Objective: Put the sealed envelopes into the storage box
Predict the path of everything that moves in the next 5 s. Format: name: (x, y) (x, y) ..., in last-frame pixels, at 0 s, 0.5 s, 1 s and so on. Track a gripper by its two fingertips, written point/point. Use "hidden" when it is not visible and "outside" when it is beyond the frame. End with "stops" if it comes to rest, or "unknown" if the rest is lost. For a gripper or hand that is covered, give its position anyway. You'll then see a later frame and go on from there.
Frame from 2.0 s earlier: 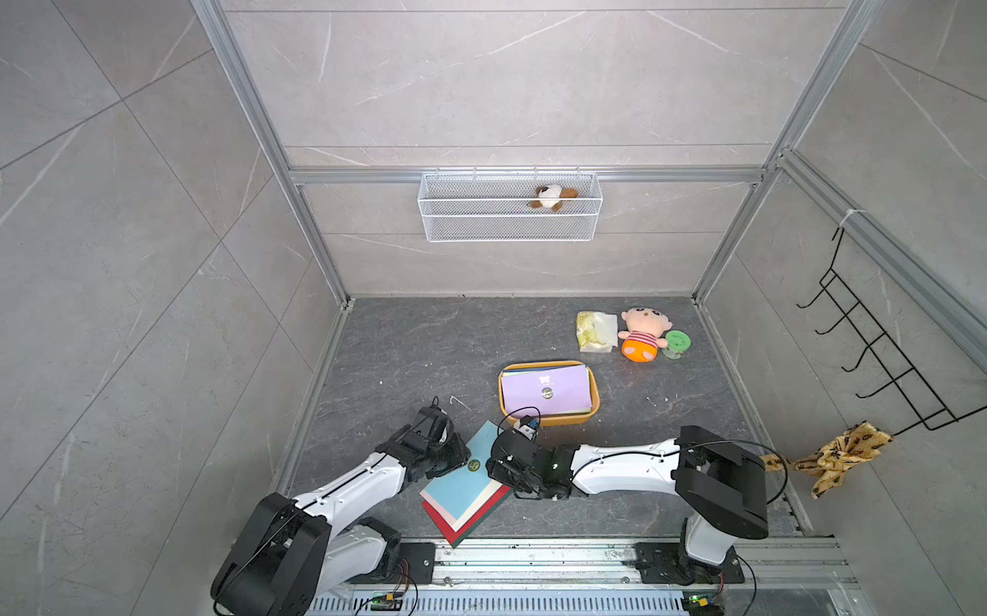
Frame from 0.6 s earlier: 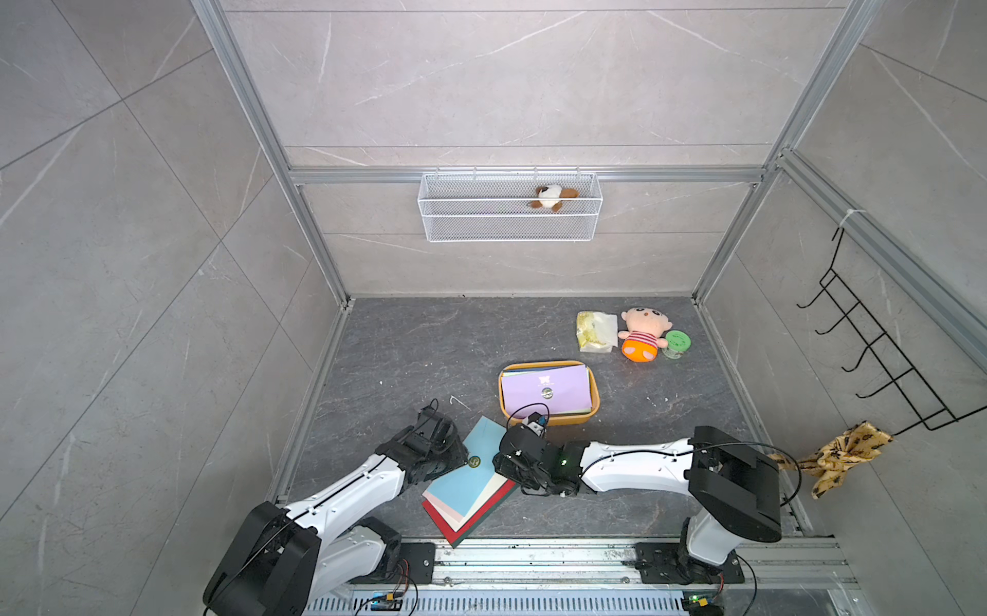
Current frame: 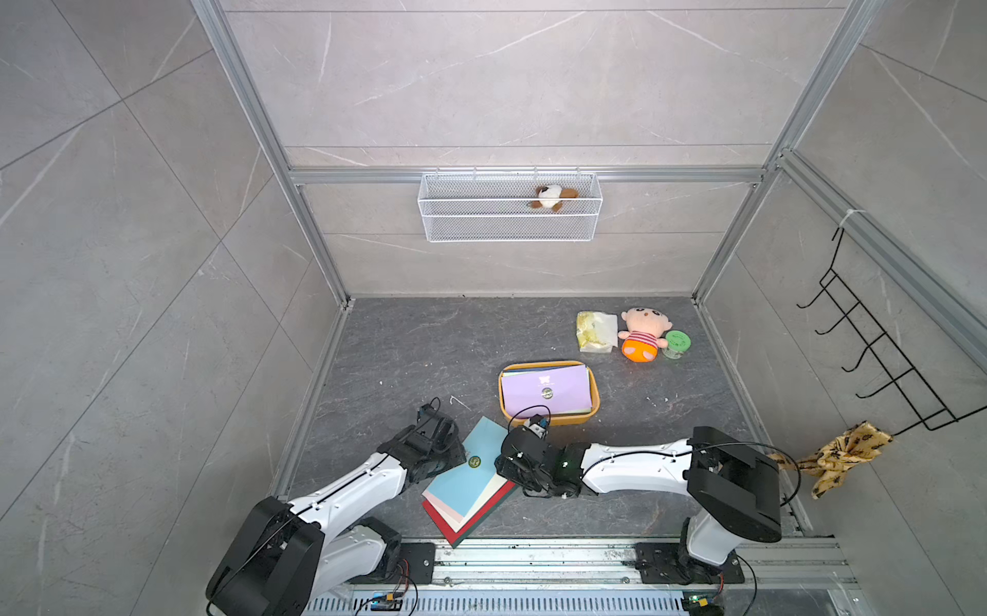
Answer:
light blue envelope: (472, 467) (474, 467) (476, 468) (478, 468) (479, 469) (483, 472) (487, 473) stops
robot's left gripper: (451, 454)/(466, 447) (459, 454)/(472, 448) (453, 454)/(468, 447) (461, 455)/(474, 449) (467, 461)/(480, 455) (474, 464)/(486, 458) (481, 468)/(492, 462) stops
robot's right gripper: (496, 461)/(510, 469) (496, 462)/(510, 469) (495, 462)/(509, 469) (495, 462)/(509, 469) (499, 457)/(513, 465) (511, 453)/(525, 462) (511, 451)/(524, 459) (503, 447)/(515, 454) (501, 476)/(515, 482) (492, 494)/(506, 499) (506, 489)/(519, 498)

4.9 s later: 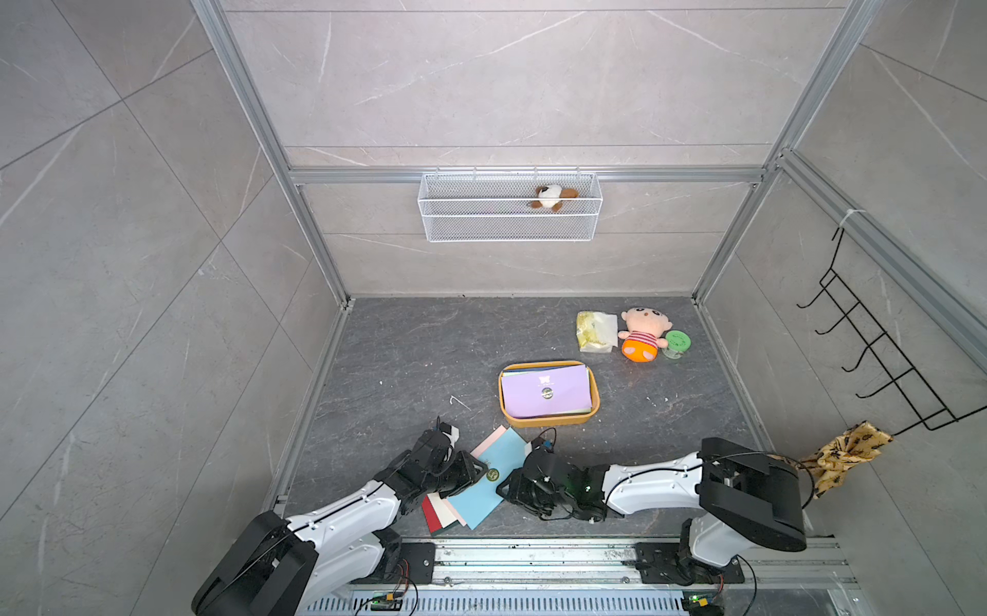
light blue envelope: (490, 477) (492, 480) (492, 480) (492, 480) (492, 480) (492, 480) (492, 480) (492, 477) (493, 472) (490, 471) (498, 447)
robot's left gripper: (484, 470)/(490, 466) (483, 474)/(488, 471) (486, 476)/(491, 472) (487, 475)/(493, 471) (483, 452)/(496, 445) (475, 461)/(488, 455) (478, 462)/(489, 456) (478, 461)/(490, 456) (479, 461)/(490, 456) (474, 464)/(489, 456) (459, 416)/(480, 409)
robot's right gripper: (498, 490)/(512, 498) (504, 486)/(516, 496) (501, 486)/(513, 496) (499, 481)/(511, 490) (509, 486)/(522, 494) (503, 486)/(516, 494) (500, 486)/(514, 494) (496, 479)/(509, 488) (499, 469)/(509, 476) (501, 472)/(502, 473) (511, 447)/(511, 447)

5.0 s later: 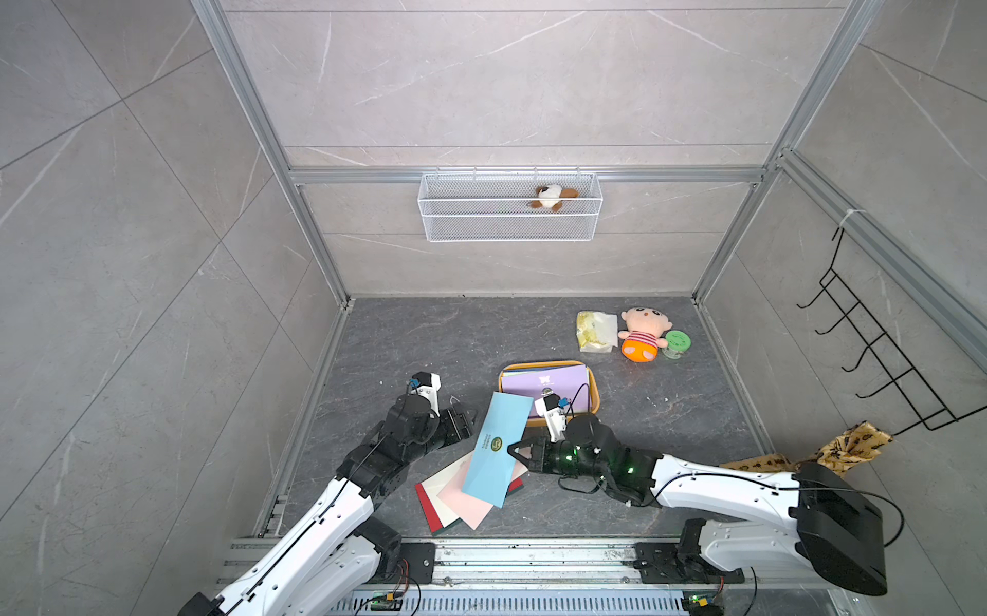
light blue envelope: (498, 448) (501, 429) (498, 403) (534, 363) (550, 367) (546, 391) stops
robot's left gripper: (459, 416)/(480, 409) (486, 425)/(495, 422) (494, 402)/(494, 402) (536, 353)/(536, 353) (556, 369)/(556, 369) (550, 382)/(552, 387) (534, 353)/(542, 367) (495, 375)/(510, 381) (471, 460)/(480, 458) (473, 472)/(479, 470) (477, 469)/(482, 467)
robot's right gripper: (509, 449)/(509, 449) (516, 430)/(516, 430) (525, 424)/(532, 425) (584, 405)/(599, 407) (603, 417)/(619, 419) (603, 420)/(620, 422) (601, 421)/(617, 423) (599, 419)/(628, 428) (565, 447)/(584, 458) (516, 447)/(531, 455) (515, 447)/(522, 451)

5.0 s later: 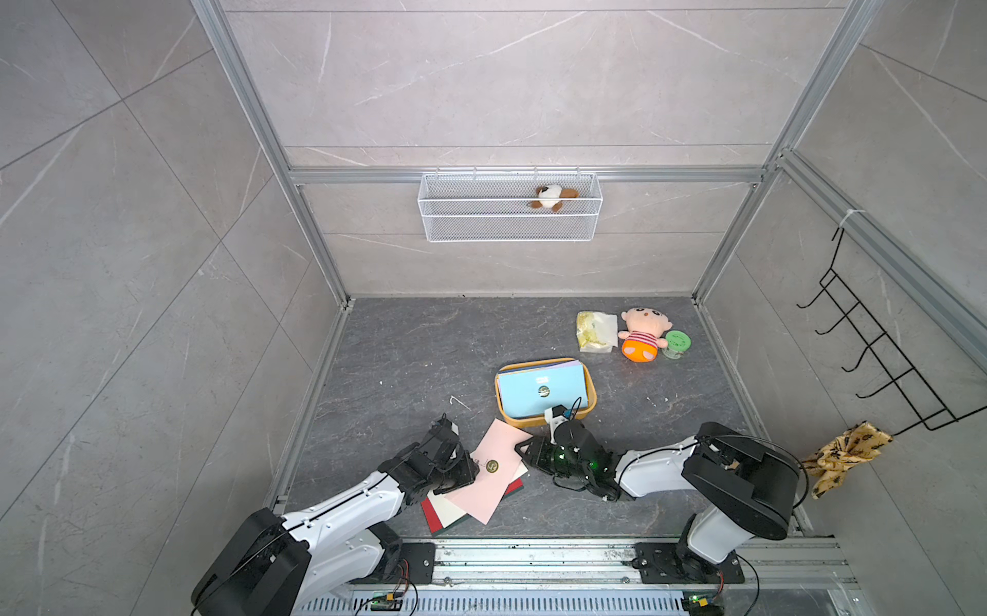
pink envelope: (489, 471) (487, 468) (500, 454) (514, 427) (516, 418) (525, 387) (538, 368) (542, 381) (544, 391) stops
robot's left gripper: (477, 469)/(482, 467) (475, 468)/(486, 464) (458, 431)/(476, 427) (482, 413)/(498, 422) (502, 426)/(502, 427) (515, 383)/(515, 383) (548, 352)/(548, 352) (544, 372)/(544, 372) (534, 364)/(540, 376) (471, 387)/(488, 390) (468, 469)/(473, 468)
robot's right gripper: (515, 448)/(523, 452) (514, 444)/(514, 444) (518, 431)/(519, 431) (541, 405)/(541, 405) (547, 403)/(547, 403) (578, 396)/(592, 396) (600, 416)/(619, 417) (609, 424)/(630, 425) (605, 425)/(626, 427) (574, 433)/(591, 440) (520, 469)/(539, 473)

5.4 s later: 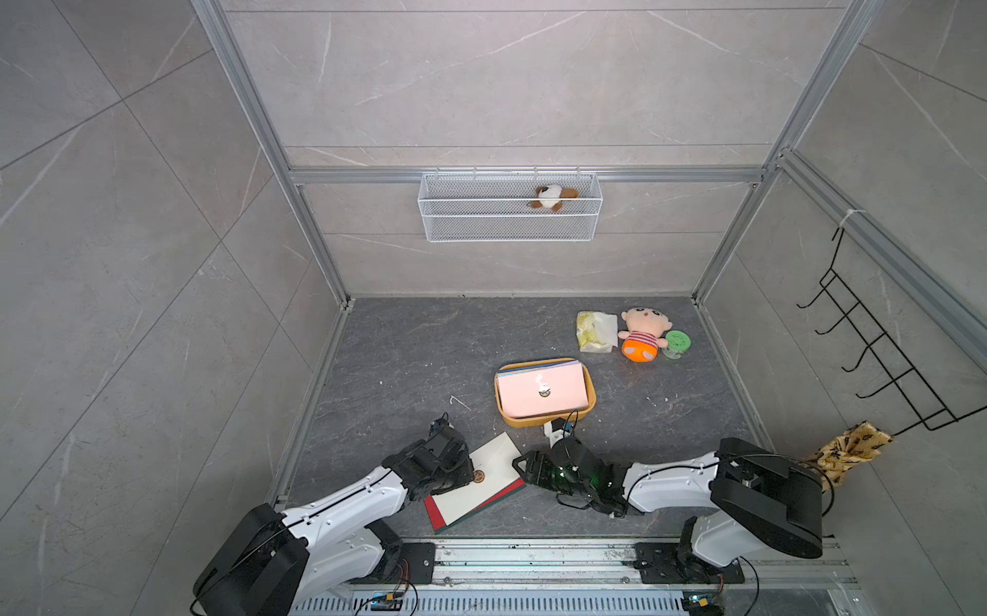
cream envelope: (477, 479) (475, 476) (483, 460) (506, 431) (519, 448) (524, 449) (529, 431) (536, 385) stops
robot's left gripper: (472, 469)/(475, 468) (474, 468)/(477, 467) (466, 462)/(482, 456) (468, 406)/(493, 410) (507, 413)/(522, 428) (522, 430)/(526, 435) (532, 418)/(532, 418) (551, 372)/(551, 372) (555, 379)/(555, 379) (550, 369)/(554, 380) (487, 354)/(509, 367)
robot's right gripper: (513, 463)/(531, 469) (501, 454)/(515, 459) (505, 456)/(506, 456) (538, 412)/(538, 411) (551, 428)/(551, 427) (559, 424)/(559, 424) (569, 413)/(574, 408) (591, 408)/(601, 410) (594, 410)/(604, 412) (593, 411)/(603, 413) (594, 422)/(604, 428)

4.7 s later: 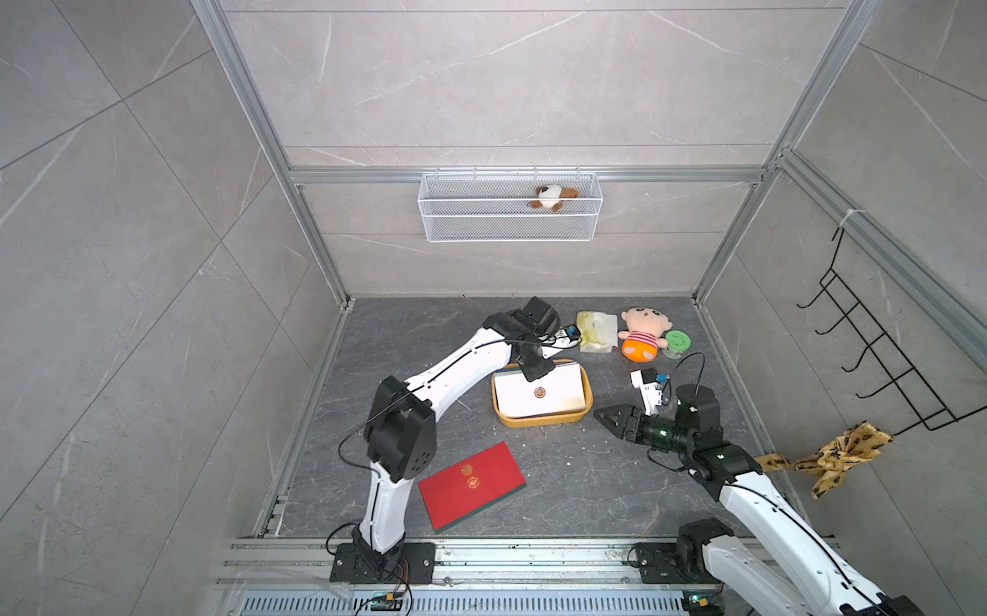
robot's left gripper: (539, 356)/(547, 369) (465, 398)/(484, 401) (461, 466)/(468, 463) (463, 470)/(466, 468) (465, 468)/(467, 467) (468, 467)/(469, 466) (469, 466)/(469, 466) (472, 466)/(472, 466) stops
robot's right gripper: (594, 413)/(604, 416) (579, 442)/(590, 448) (528, 478)/(544, 480) (516, 474)/(531, 480) (513, 479)/(530, 486) (510, 476)/(525, 486) (504, 468)/(516, 480) (495, 463)/(507, 474) (520, 449)/(535, 458) (525, 462)/(543, 470) (514, 458)/(530, 467)

